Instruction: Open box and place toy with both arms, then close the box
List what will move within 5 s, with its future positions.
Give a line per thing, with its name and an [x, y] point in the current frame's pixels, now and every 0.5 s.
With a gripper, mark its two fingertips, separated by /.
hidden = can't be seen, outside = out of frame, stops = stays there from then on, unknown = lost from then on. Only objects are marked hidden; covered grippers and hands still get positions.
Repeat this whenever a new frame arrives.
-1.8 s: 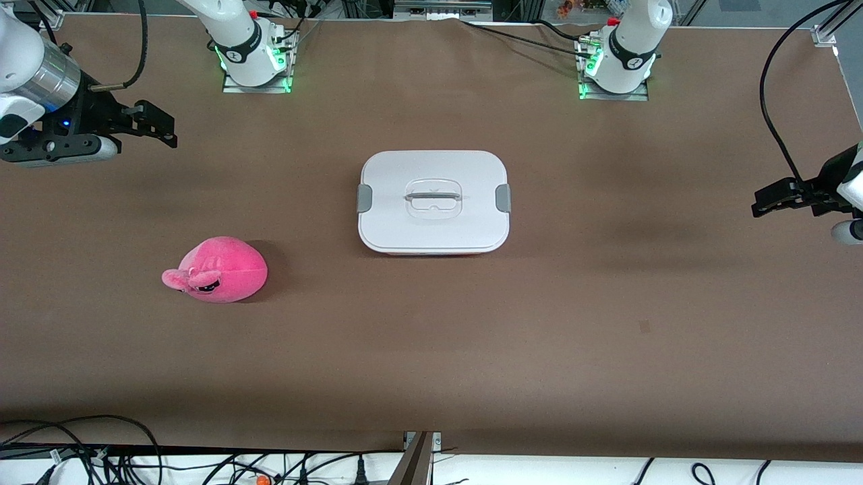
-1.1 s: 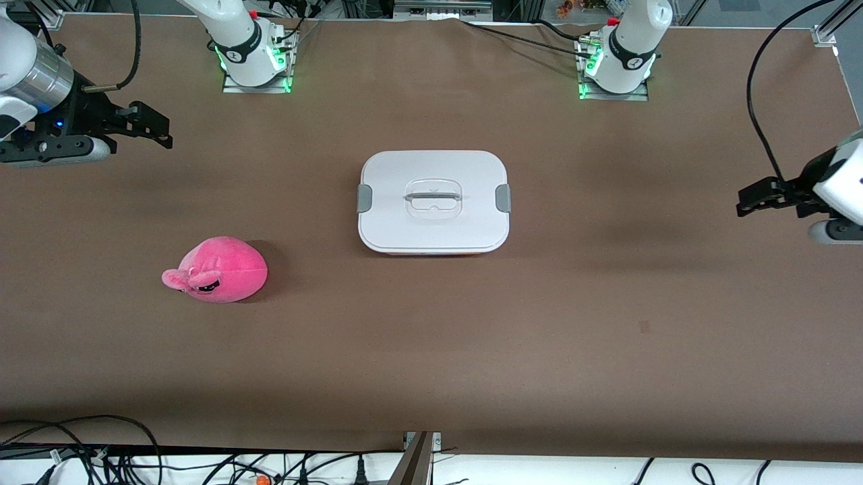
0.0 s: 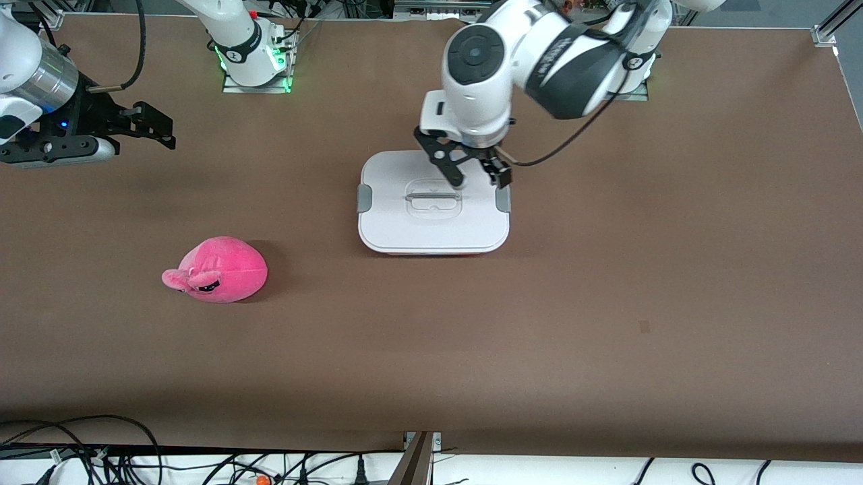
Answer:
white lid with grey clips: [433, 201] [433, 201] [433, 201] [433, 201] [433, 201] [431, 201] [446, 201] [528, 220] [654, 245] [731, 252] [742, 252]
left gripper: [174, 148]/[171, 133] [174, 153]/[171, 137] [169, 155]/[167, 140] [165, 157]/[162, 142] [163, 157]/[160, 142] [163, 155]/[160, 140] [166, 154]/[163, 139] [167, 154]/[164, 139] [169, 158]/[166, 142] [184, 196]/[183, 181] [211, 236]/[211, 222]
right gripper: [458, 186]/[496, 182] [453, 200]/[445, 181] [444, 205]/[437, 185] [434, 209]/[432, 189] [428, 202]/[428, 191] [423, 197]/[423, 189] [440, 200]/[438, 192] [525, 221]/[522, 213] [659, 247]/[659, 239] [739, 253]/[740, 246] [750, 252]/[751, 245]

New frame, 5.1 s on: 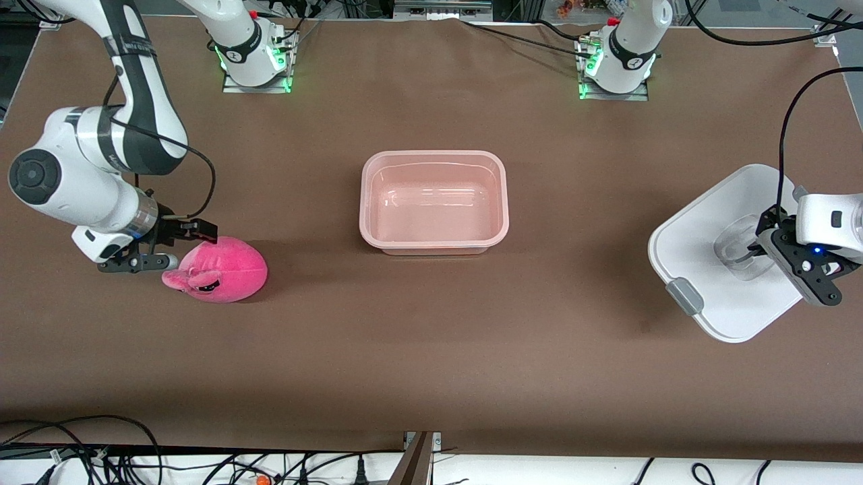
white lid with grey clips: [742, 252] [740, 252] [739, 252] [737, 251] [736, 251] [736, 251] [736, 251] [736, 251] [736, 251] [736, 251] [722, 247]
pink plush toy: [218, 269] [218, 269] [220, 271] [232, 264] [270, 226] [340, 175] [380, 172] [396, 186] [405, 207] [414, 212] [420, 212]
left gripper: [216, 241]/[216, 228] [220, 270]/[226, 248] [213, 268]/[217, 251] [223, 258]/[226, 244] [260, 217]/[263, 203] [349, 159]/[345, 146] [395, 170]/[388, 158] [414, 193]/[405, 184] [425, 212]/[415, 204] [438, 219]/[411, 223] [401, 209]/[358, 218]
right gripper: [750, 252]/[751, 245] [748, 252]/[750, 245] [746, 251]/[748, 244] [745, 251]/[746, 244] [744, 251]/[746, 244] [744, 251]/[746, 244] [744, 251]/[746, 244] [744, 251]/[746, 244] [744, 251]/[746, 244] [744, 251]/[746, 244] [728, 247]/[729, 240]

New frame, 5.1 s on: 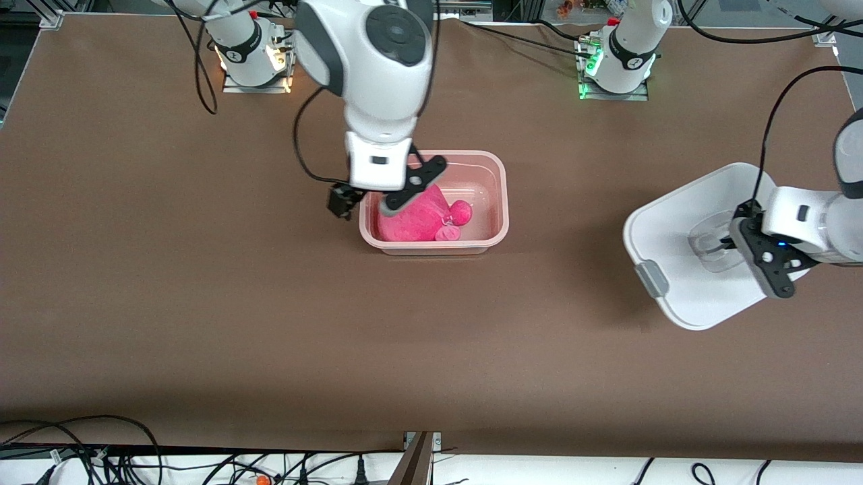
white lid with grey clips: [716, 245] [619, 233] [488, 207] [470, 203] [451, 200] [437, 197] stops
left gripper: [386, 205]/[338, 214] [288, 173]/[273, 151] [200, 137]/[193, 113] [179, 137]/[173, 115] [159, 136]/[154, 117] [143, 136]/[139, 119] stops
right gripper: [721, 245]/[723, 238] [617, 237]/[615, 228] [487, 219]/[486, 210] [465, 214]/[465, 205] [444, 209]/[444, 199] [427, 205]/[427, 196] stops

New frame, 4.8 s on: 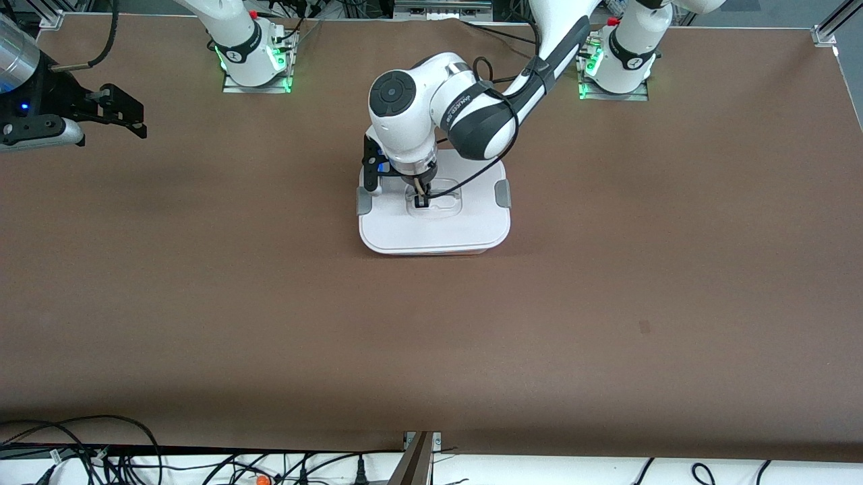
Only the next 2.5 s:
right gripper: [422, 207]/[422, 194] [436, 216]/[434, 195] [544, 234]/[536, 213] [656, 251]/[643, 231] [757, 240]/[755, 217] [770, 210]/[776, 190]

